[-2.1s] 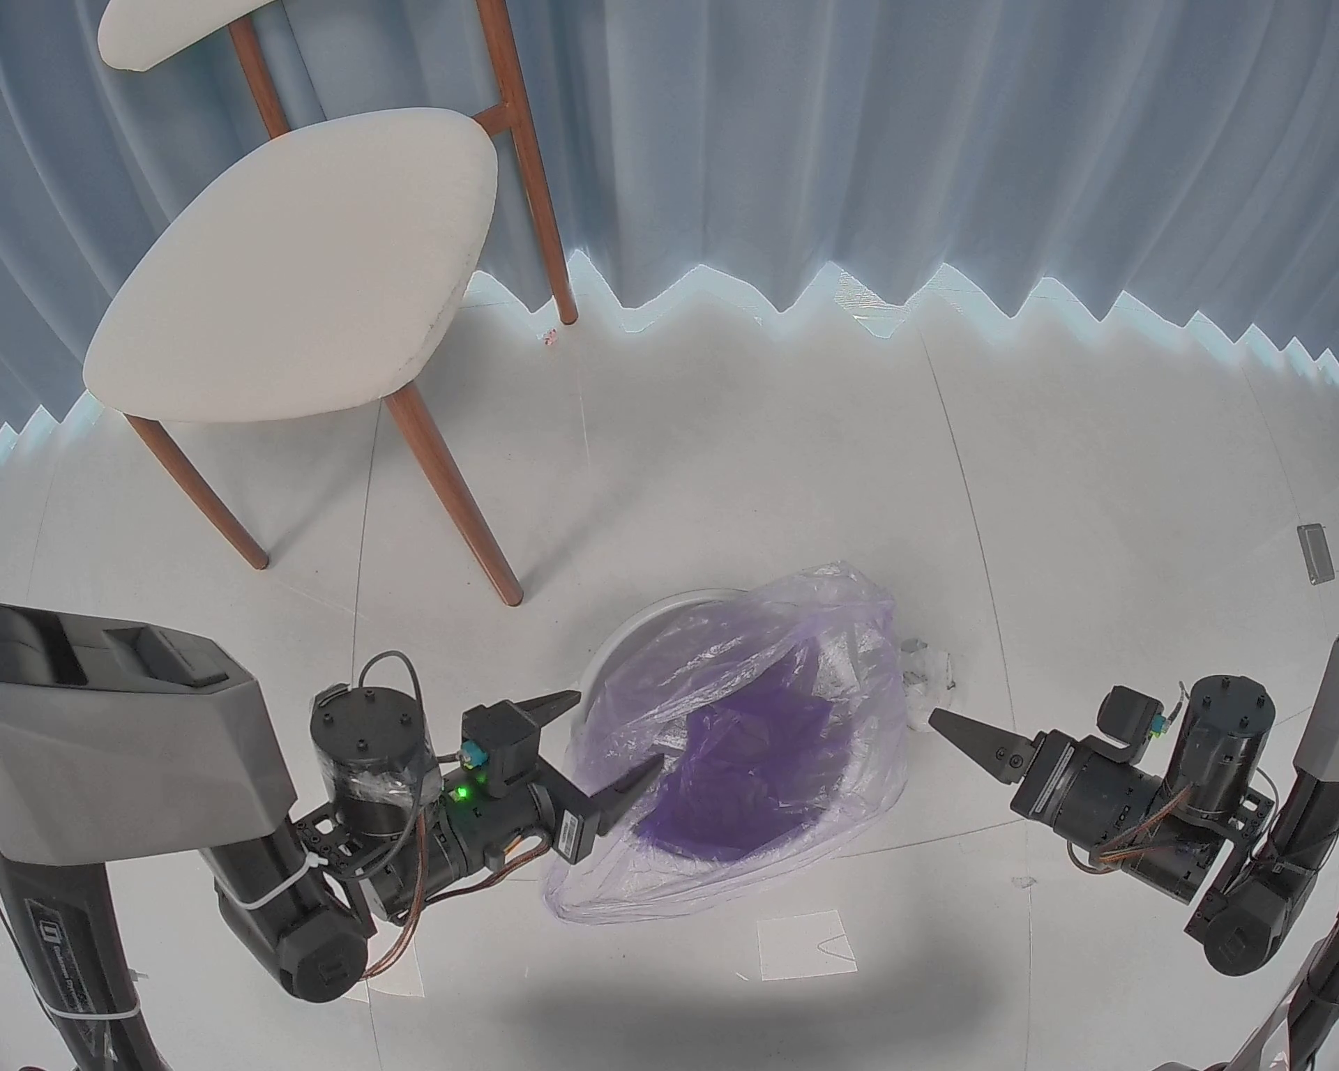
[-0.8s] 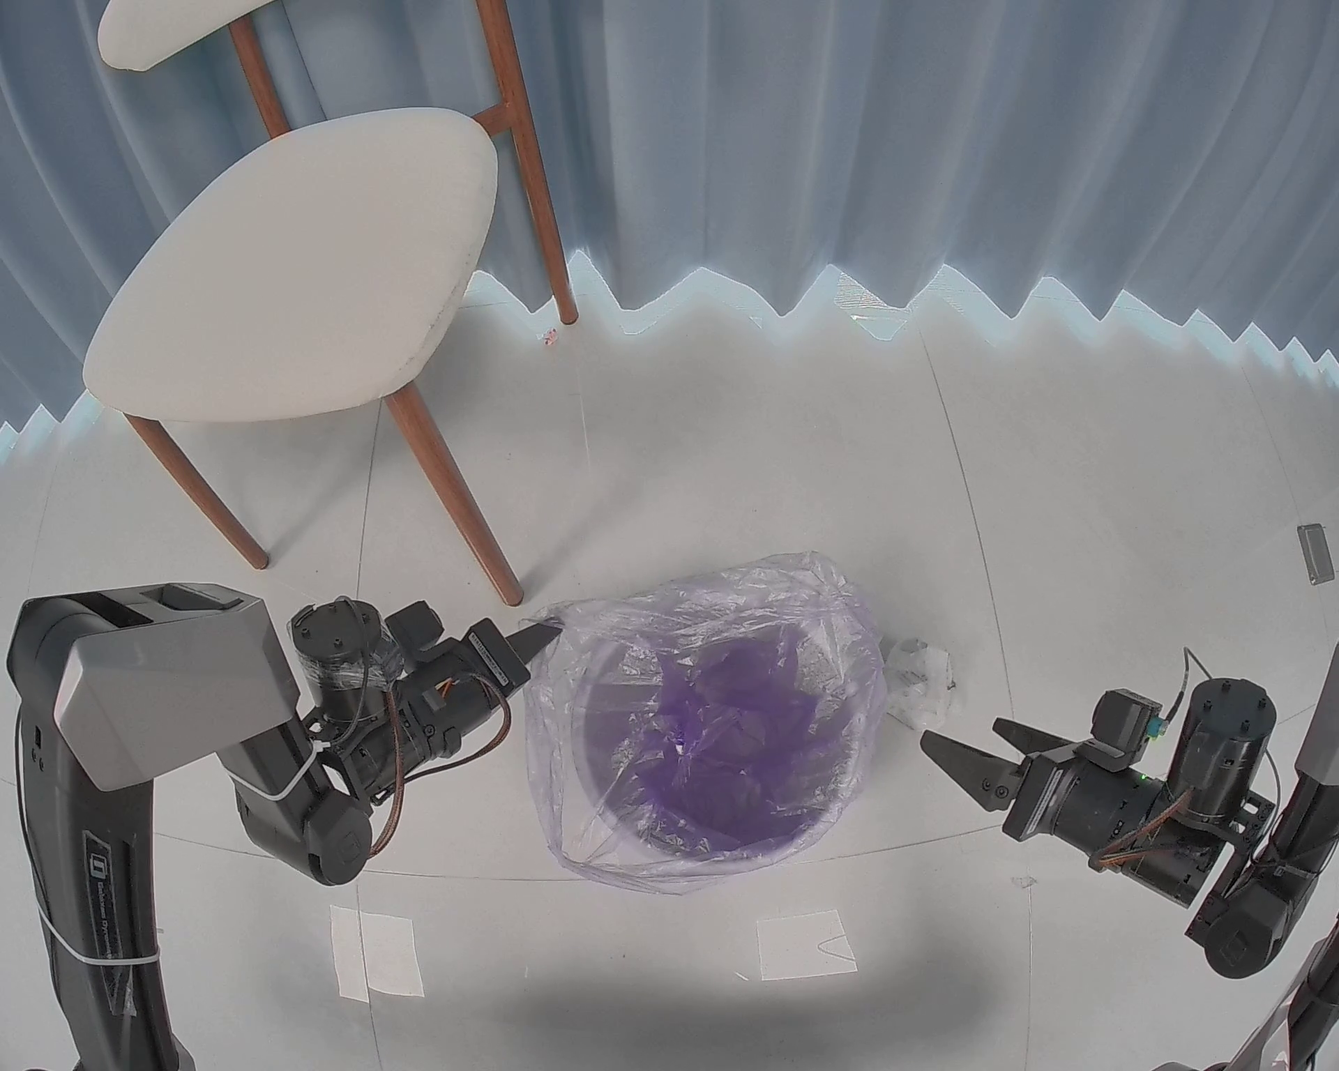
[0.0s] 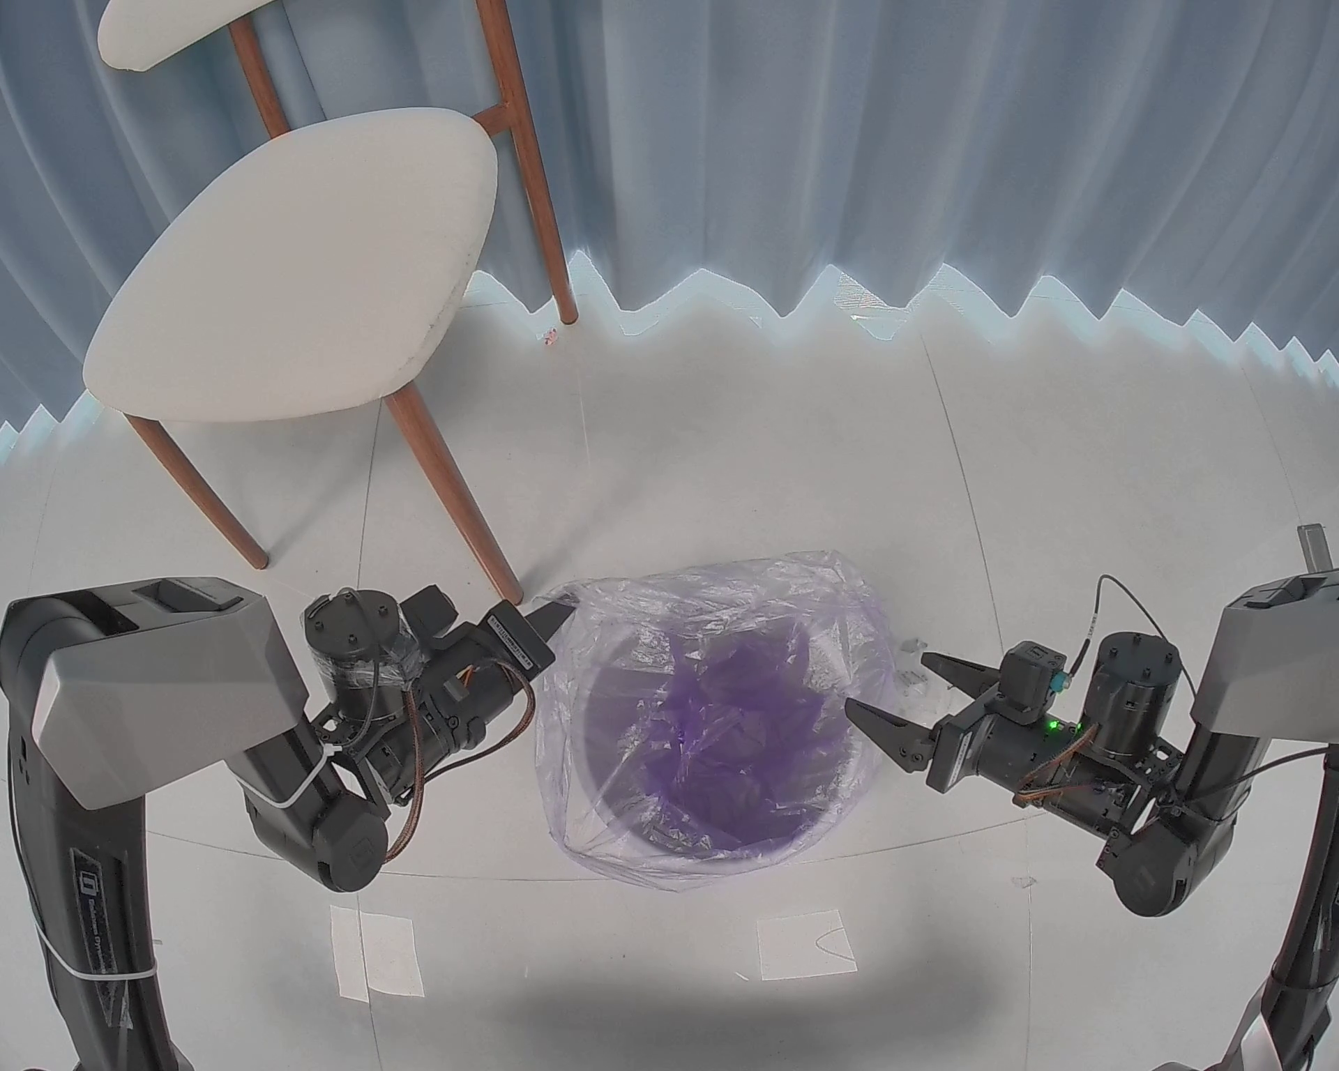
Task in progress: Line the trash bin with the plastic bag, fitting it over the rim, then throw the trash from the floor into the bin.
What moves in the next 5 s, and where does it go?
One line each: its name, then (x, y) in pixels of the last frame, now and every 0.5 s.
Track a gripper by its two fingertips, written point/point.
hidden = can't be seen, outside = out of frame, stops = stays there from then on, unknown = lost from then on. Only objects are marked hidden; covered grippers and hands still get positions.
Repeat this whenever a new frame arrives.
purple plastic bag: (713, 720) (714, 720) (716, 720) (718, 721) (720, 730) (724, 747) (728, 764) (727, 762) (721, 755) stops
round white trash bin: (716, 726) (716, 726) (716, 726) (716, 726) (716, 726) (722, 738) (728, 751) stops
robot's left gripper: (570, 605)/(572, 602) (576, 612)/(579, 610) (574, 619)/(577, 617) (573, 609)/(575, 607) (573, 631)/(575, 629) (576, 668)/(578, 666) (560, 684)/(562, 682) (558, 693)/(568, 677) (529, 680)/(557, 612) (509, 675)/(534, 596) (523, 722)/(558, 656)
robot's right gripper: (853, 708)/(926, 666) (825, 637)/(896, 604) (856, 587)/(859, 587) (873, 563)/(875, 566) (847, 589)/(850, 591) (852, 618)/(854, 621) (871, 641)/(874, 643) (869, 639)/(881, 651) (901, 586)/(929, 644) (908, 579)/(931, 641) (897, 589)/(923, 648)

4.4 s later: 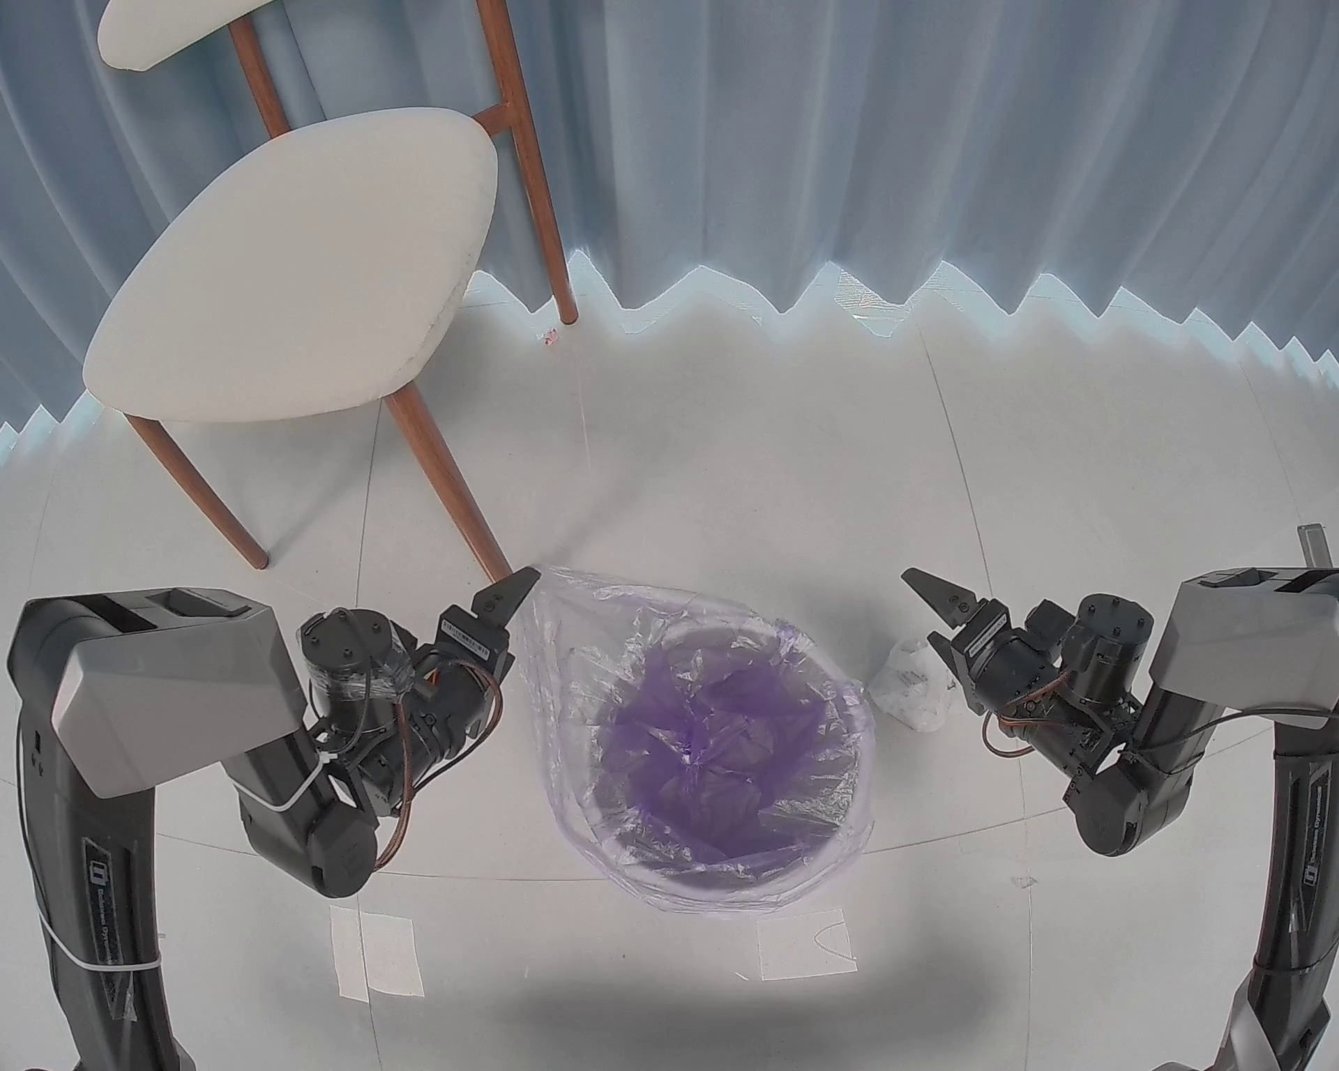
purple plastic bag: (709, 747) (715, 753) (721, 759) (721, 760) (720, 761) (719, 753) (717, 709) (714, 666) (713, 648) stops
round white trash bin: (728, 751) (728, 751) (728, 751) (728, 751) (728, 751) (728, 742) (725, 699) (723, 655) (722, 638) stops
crumpled white paper: (914, 684) (914, 684) (914, 684) (914, 684) (914, 684) (914, 678) (912, 646) (911, 615) (910, 602) stops
robot's left gripper: (509, 659)/(533, 581) (523, 713)/(555, 643) (512, 764)/(568, 713) (503, 761)/(566, 710) (492, 745)/(552, 694) (462, 674)/(516, 610) (460, 670)/(511, 605) (486, 763)/(560, 731) (552, 772)/(626, 743) (582, 762)/(608, 752) (569, 767)/(573, 765)
robot's right gripper: (909, 581)/(933, 642) (899, 587)/(925, 646) (896, 591)/(924, 649) (901, 590)/(930, 646) (900, 592)/(930, 648) (908, 578)/(936, 636) (954, 518)/(984, 591) (975, 546)/(1014, 606) (987, 524)/(1022, 584) stops

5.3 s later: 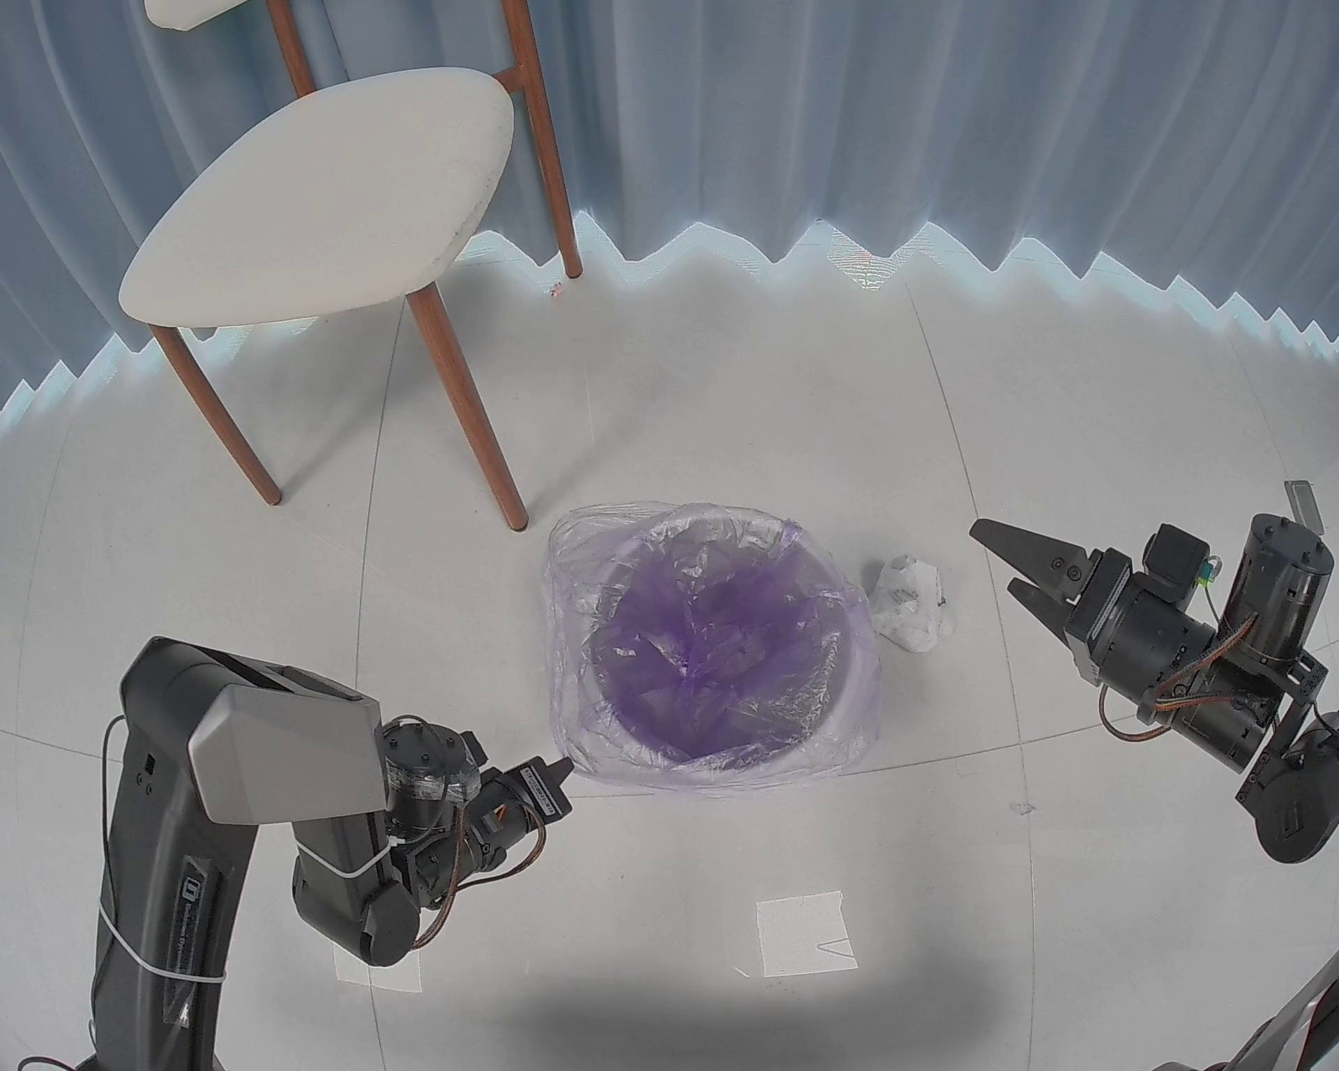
purple plastic bag: (711, 646) (709, 646) (711, 646) (737, 646) (762, 645) (815, 647) (846, 655) stops
round white trash bin: (722, 638) (722, 638) (722, 638) (747, 637) (772, 636) (834, 637) (869, 646) stops
crumpled white paper: (910, 602) (910, 602) (910, 602) (927, 602) (943, 601) (984, 603) (1008, 608) stops
robot's left gripper: (564, 767)/(567, 765) (567, 770)/(571, 769) (523, 783)/(593, 760) (470, 636)/(547, 593) (412, 571)/(478, 529) (404, 556)/(469, 513) (421, 564)/(488, 523) (422, 567)/(498, 536) (424, 568)/(501, 537) (411, 561)/(488, 527) (409, 562)/(492, 534)
robot's right gripper: (980, 537)/(1015, 595) (978, 545)/(1014, 601) (966, 568)/(1006, 619) (927, 645)/(979, 678) (915, 725)/(973, 743) (955, 743)/(1015, 741) (978, 754)/(1035, 752) (957, 775)/(1013, 775) (950, 751)/(1001, 761) (968, 758)/(972, 759) (971, 766)/(974, 767)

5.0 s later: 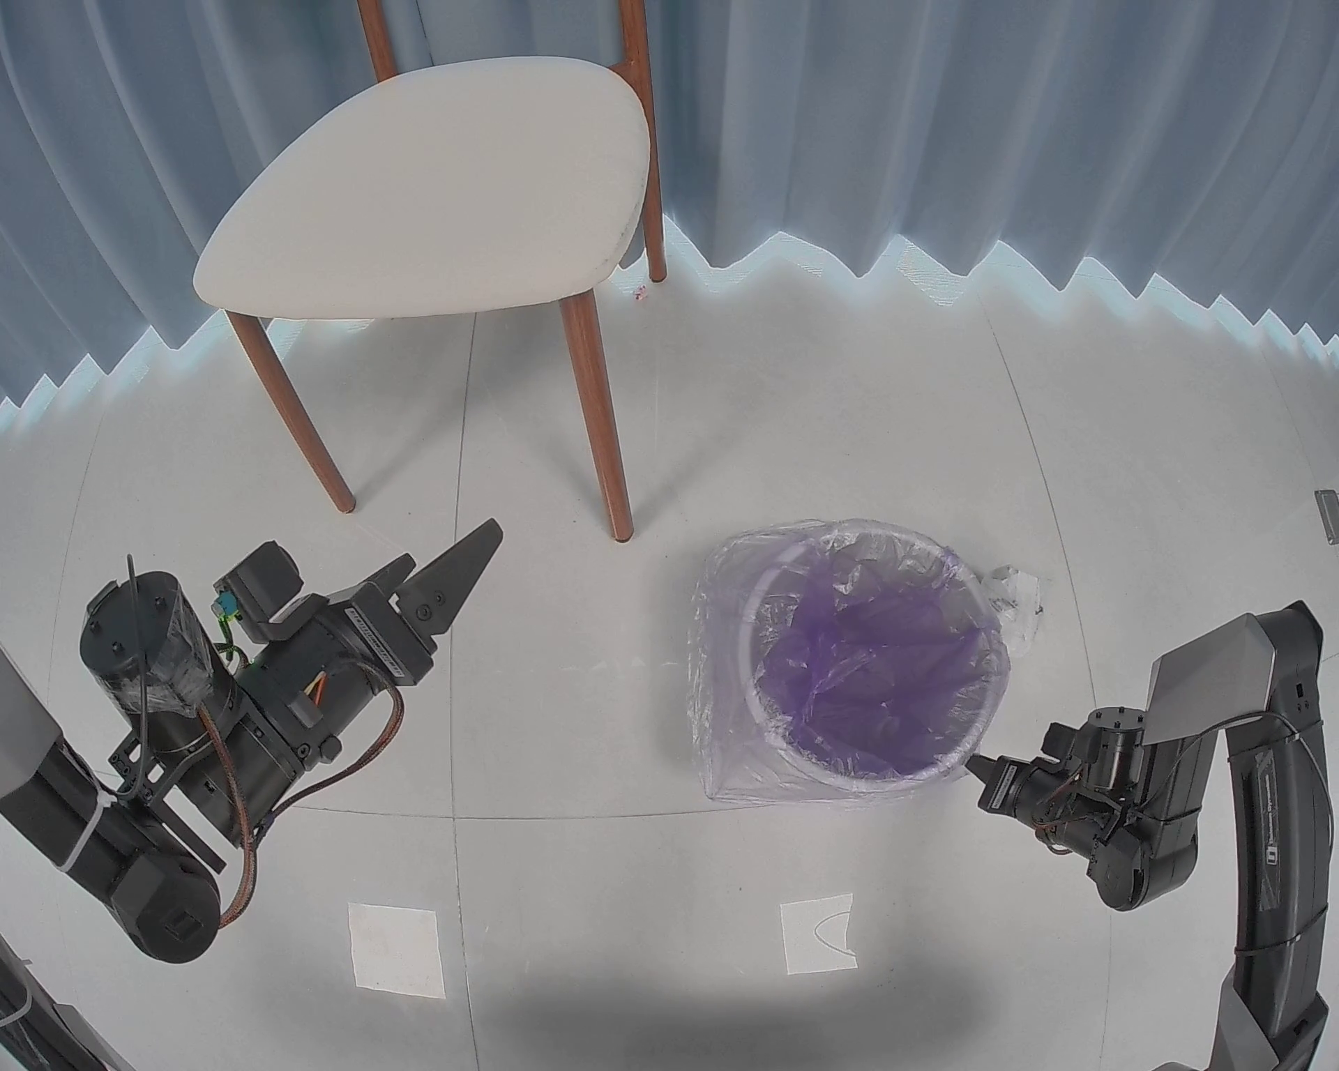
purple plastic bag: (847, 661) (847, 663) (845, 659) (841, 669) (829, 728) (805, 760) (781, 792) (761, 819) stops
round white trash bin: (870, 655) (870, 655) (864, 648) (866, 667) (856, 728) (830, 761) (805, 794) (785, 821) stops
crumpled white paper: (1008, 611) (1008, 611) (1008, 611) (1008, 611) (1000, 651) (984, 676) (969, 701) (956, 722) (951, 720) (965, 701) (983, 657)
robot's left gripper: (409, 562)/(492, 534) (410, 556)/(494, 529) (406, 550)/(490, 522) (386, 528)/(464, 495) (369, 530)/(429, 503) (388, 524)/(452, 504) (384, 509)/(445, 488) (365, 492)/(420, 468) stops
robot's right gripper: (971, 766)/(974, 767) (964, 773)/(979, 776) (947, 747)/(998, 770) (966, 719)/(1009, 736) (996, 667)/(1032, 682) (1012, 663)/(1065, 688) (993, 641)/(1058, 649) (955, 702)/(1019, 704) (954, 723)/(1001, 725) (986, 707)/(990, 709) (1021, 671)/(1025, 672)

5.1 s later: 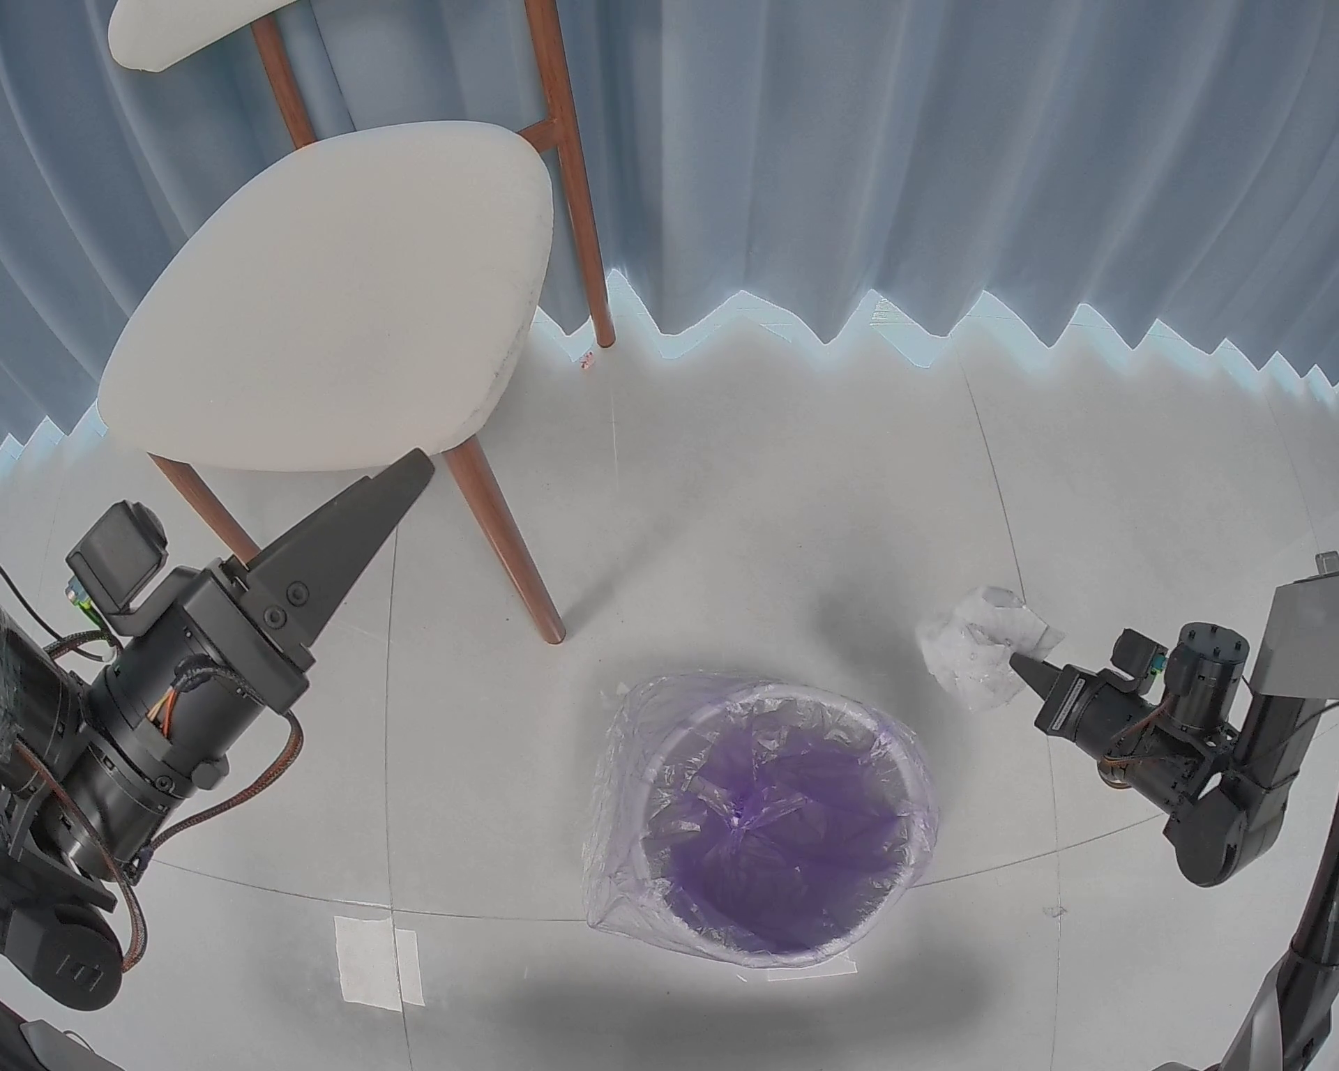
purple plastic bag: (759, 820) (768, 822) (820, 822) stops
round white trash bin: (785, 822) (785, 824) (851, 826) stops
crumpled white paper: (985, 646) (904, 722) (893, 799) (868, 835) (801, 835) stops
robot's left gripper: (368, 487)/(418, 468) (382, 515)/(438, 498) (389, 532)/(460, 542) (406, 550)/(480, 569) (409, 558)/(491, 592) (401, 559)/(499, 653) (204, 623)/(268, 717) (97, 837)/(168, 916) (105, 912)/(199, 979) (88, 906)/(183, 964) (71, 902)/(167, 955)
robot's right gripper: (1015, 665)/(1019, 666) (949, 742)/(953, 741) (939, 811)/(944, 809) (911, 842)/(916, 840) (865, 828)/(941, 813) (950, 700)/(1021, 688) (1178, 651)/(1237, 646) (1268, 829)/(1326, 791) (1259, 886)/(1328, 839) (1254, 894)/(1324, 844) (1265, 889)/(1334, 849)

